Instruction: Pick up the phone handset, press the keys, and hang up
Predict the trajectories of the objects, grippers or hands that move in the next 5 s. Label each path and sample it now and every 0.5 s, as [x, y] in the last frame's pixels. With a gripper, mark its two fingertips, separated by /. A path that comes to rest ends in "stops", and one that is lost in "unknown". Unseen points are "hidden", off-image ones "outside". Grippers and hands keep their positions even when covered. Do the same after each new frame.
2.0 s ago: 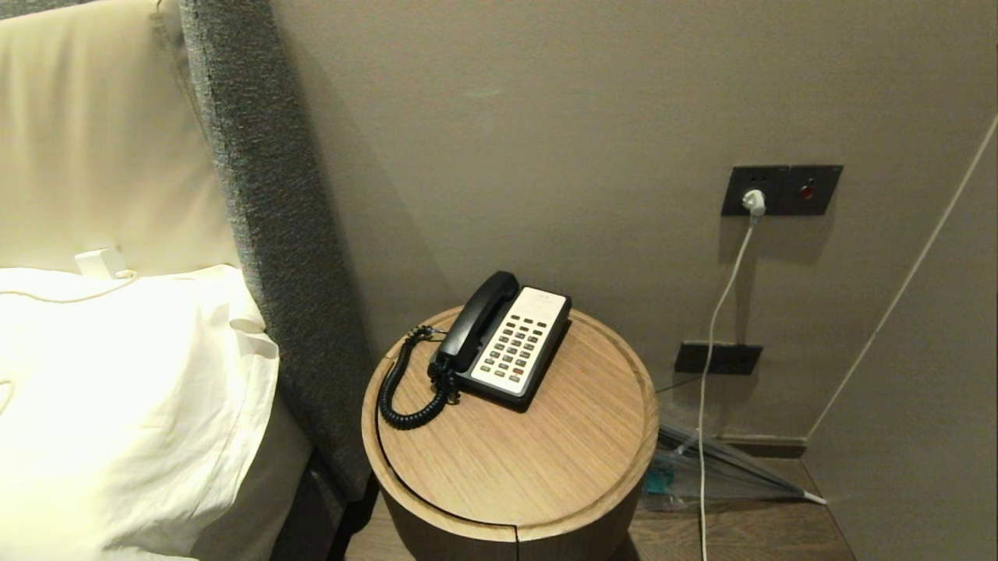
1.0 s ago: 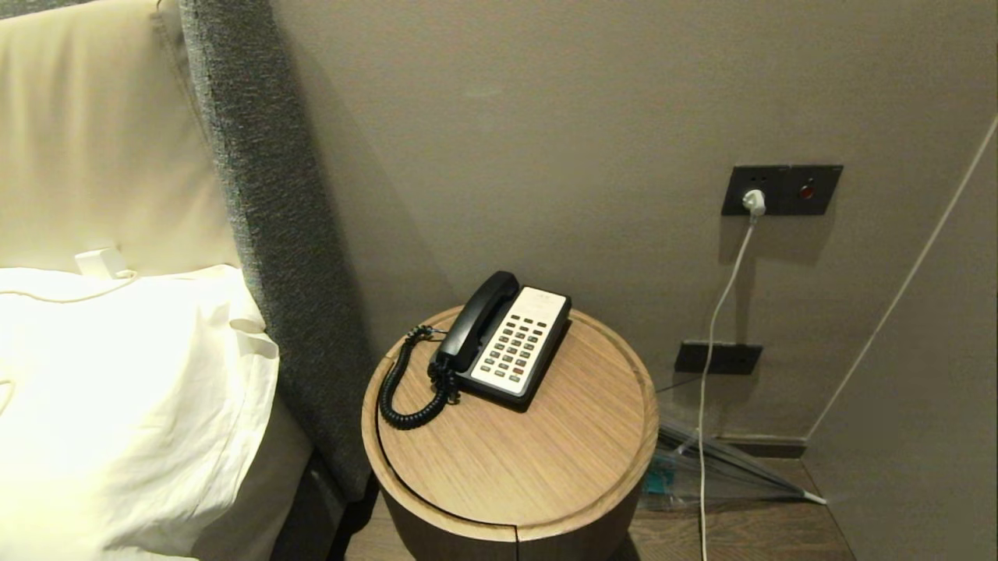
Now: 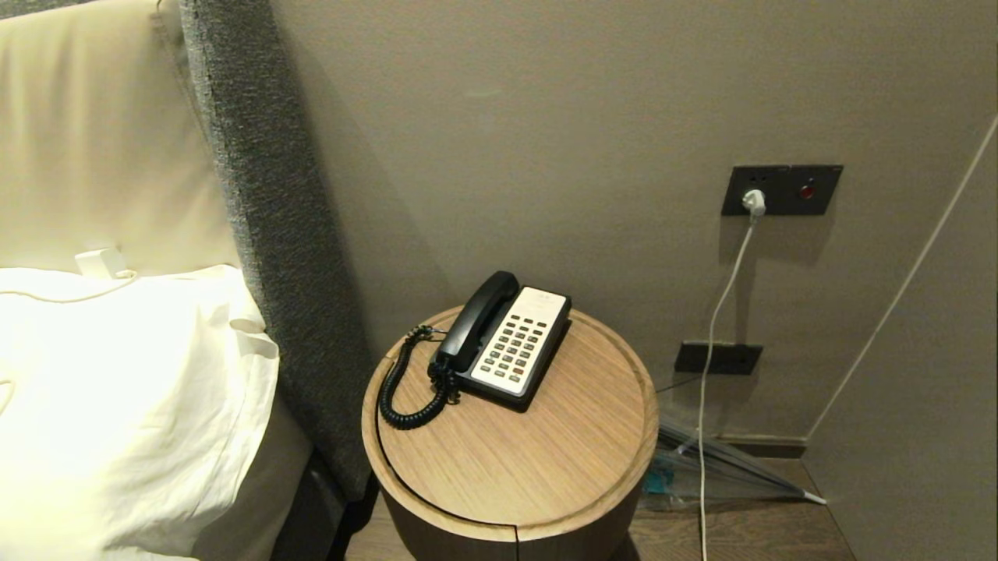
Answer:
black phone handset: [476, 319] [476, 319] [474, 306] [471, 293] [467, 281] [462, 270] stops
robot's left gripper: outside outside outside outside outside outside outside outside [67, 197]/[71, 197] [348, 236]/[351, 237] [389, 233]/[417, 243]

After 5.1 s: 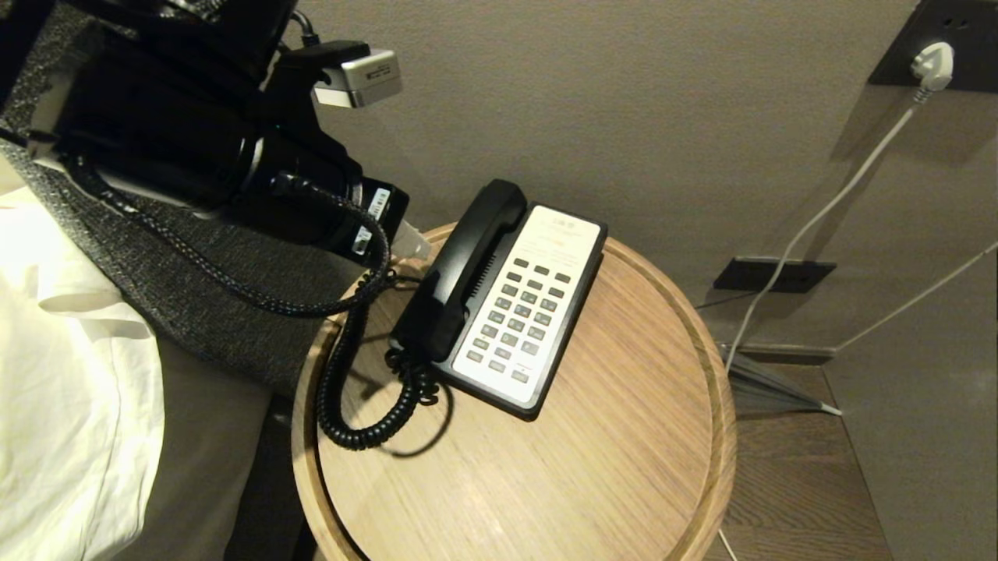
black phone handset: [462, 268] [462, 268] [462, 268] [462, 268] [462, 268] [462, 268] [462, 268] [460, 267] [450, 262] [391, 262] [282, 271]
robot's left gripper: [391, 233]/[426, 247] [395, 243]/[461, 272] [400, 249]/[475, 287] [404, 253]/[483, 294] [404, 249]/[483, 293] [413, 244]/[493, 288] [415, 248]/[486, 288] [435, 259]/[465, 276] [431, 255]/[461, 272] [398, 223]/[433, 236] [287, 214]/[329, 216]

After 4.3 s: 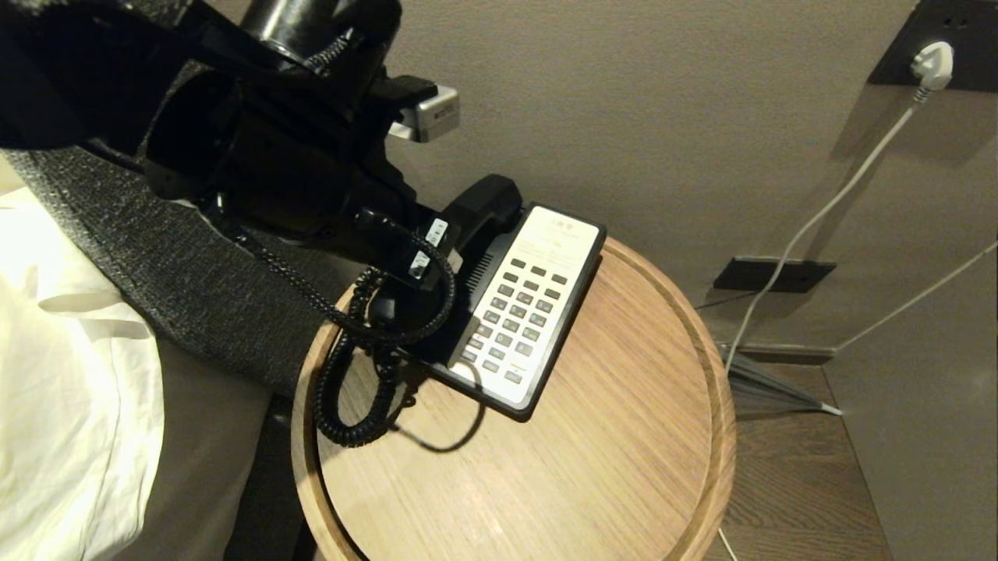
black phone handset: [441, 257] [333, 267] [224, 276] [124, 283] [107, 265] [120, 332] [107, 345] [88, 341] [84, 341] [88, 345] [91, 348]
robot's left gripper: [420, 243]/[452, 258] [353, 199]/[393, 206] [202, 220]/[242, 200] [101, 285]/[122, 252] [95, 259]/[83, 209] [120, 324]/[110, 286] [111, 347]/[95, 314] [92, 350]/[71, 317] [85, 345]/[61, 310] [86, 346]/[62, 312] [94, 352]/[72, 319]
robot's right gripper: outside outside outside outside outside outside outside outside outside outside [767, 229]/[769, 229]

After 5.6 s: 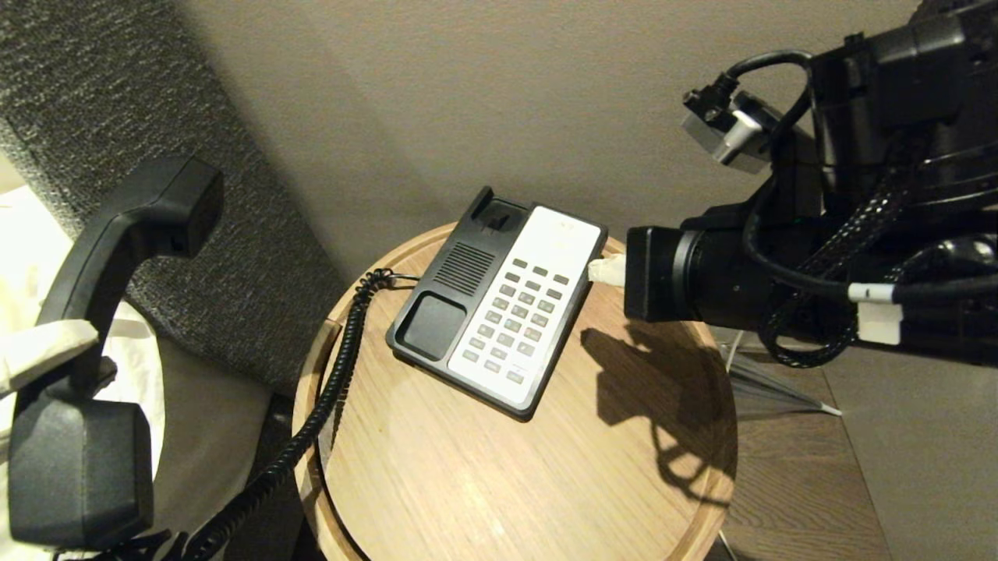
robot's left gripper: [100, 358]/[80, 327] [99, 361]/[79, 331] [99, 365]/[80, 334] [97, 365]/[77, 335] [94, 365]/[73, 335] [94, 365]/[72, 335] [90, 365]/[67, 334] [88, 365]/[65, 335] [87, 365]/[64, 335] [81, 365]/[57, 335] [80, 368]/[55, 338]
robot's right gripper: [594, 270]/[596, 270] [564, 289]/[566, 289] [555, 303]/[557, 303] [551, 308]/[553, 308] [552, 304]/[554, 304] [554, 298]/[556, 298] [552, 297]/[554, 297] [548, 307]/[550, 306] [552, 316]/[554, 316] [553, 315]/[555, 315] [549, 288]/[551, 288]

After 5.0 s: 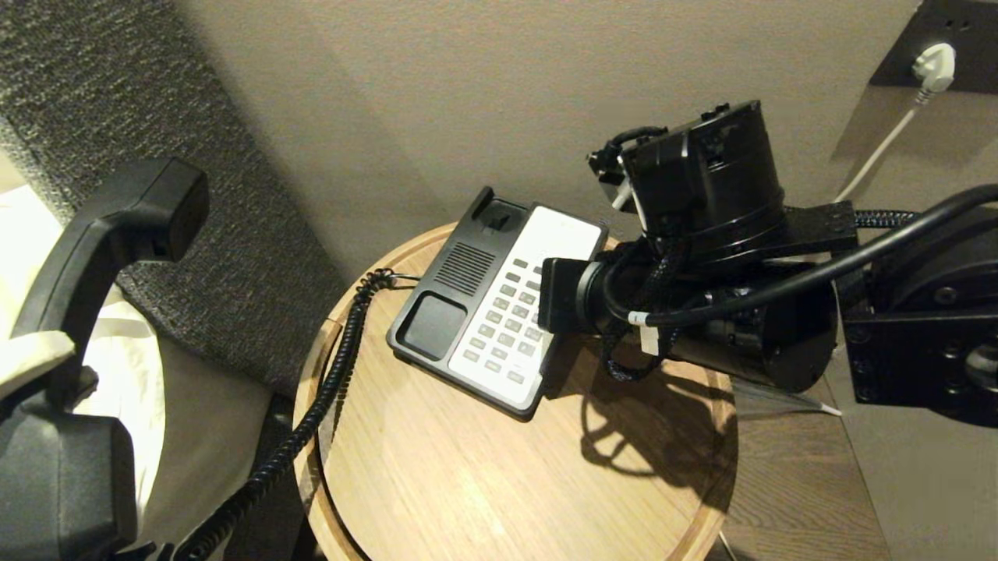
robot's left gripper: [80, 368]/[55, 338] [80, 370]/[55, 340] [77, 370]/[52, 340] [77, 372]/[52, 343] [77, 374]/[51, 345] [76, 376]/[50, 347] [74, 376]/[47, 347] [73, 376]/[46, 347] [69, 377]/[41, 349] stops
robot's right gripper: [549, 288]/[551, 288] [550, 288]/[552, 288] [546, 300]/[549, 300] [548, 309]/[550, 309] [541, 298]/[543, 298] [539, 305]/[541, 305] [538, 314]/[541, 314] [538, 319]/[541, 319] [541, 317]/[543, 317] [540, 320]/[542, 320] [536, 328]/[538, 328]

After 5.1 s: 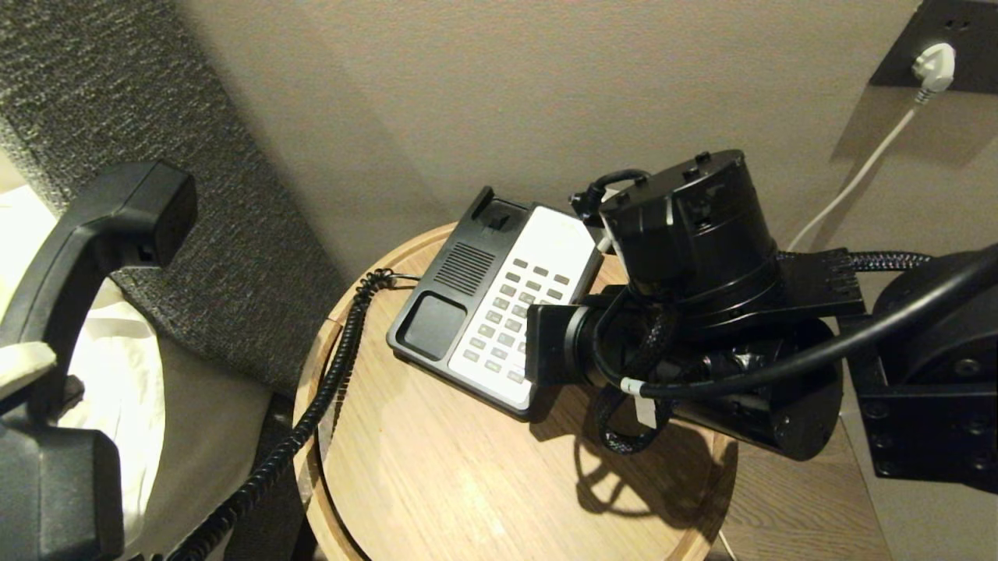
robot's right gripper: [536, 329]/[538, 328] [536, 331]/[538, 330] [527, 322]/[530, 322] [527, 339]/[529, 339] [523, 358]/[526, 358] [523, 363]/[525, 363] [519, 371]/[521, 371] [519, 376]/[521, 376] [519, 373]/[521, 373] [515, 365]/[517, 365] [514, 374]/[517, 373]

